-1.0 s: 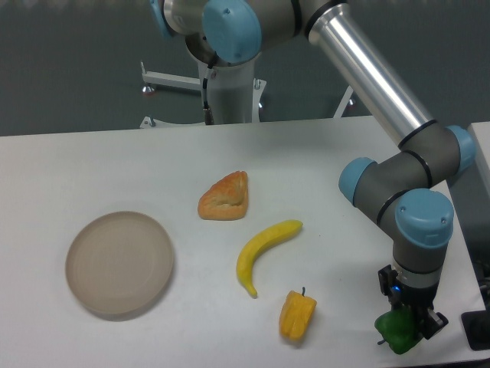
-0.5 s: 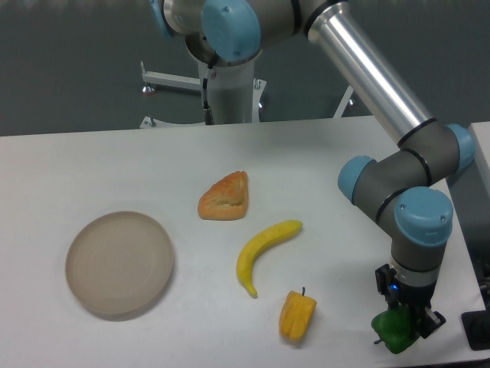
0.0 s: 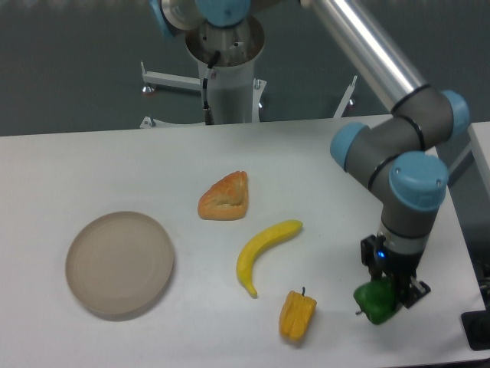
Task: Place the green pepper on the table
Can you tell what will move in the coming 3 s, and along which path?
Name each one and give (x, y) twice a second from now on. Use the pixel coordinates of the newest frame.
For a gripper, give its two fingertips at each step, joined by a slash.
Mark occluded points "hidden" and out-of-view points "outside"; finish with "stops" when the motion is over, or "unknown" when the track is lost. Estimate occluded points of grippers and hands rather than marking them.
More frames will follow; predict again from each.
green pepper: (377, 301) (349, 248) (340, 213) (332, 204) stops
gripper: (391, 304)/(380, 292) (362, 250)/(352, 239) (351, 215)/(344, 204) (342, 206)/(335, 195) (339, 207)/(331, 197) (337, 208)/(327, 196) (353, 216)/(328, 186)

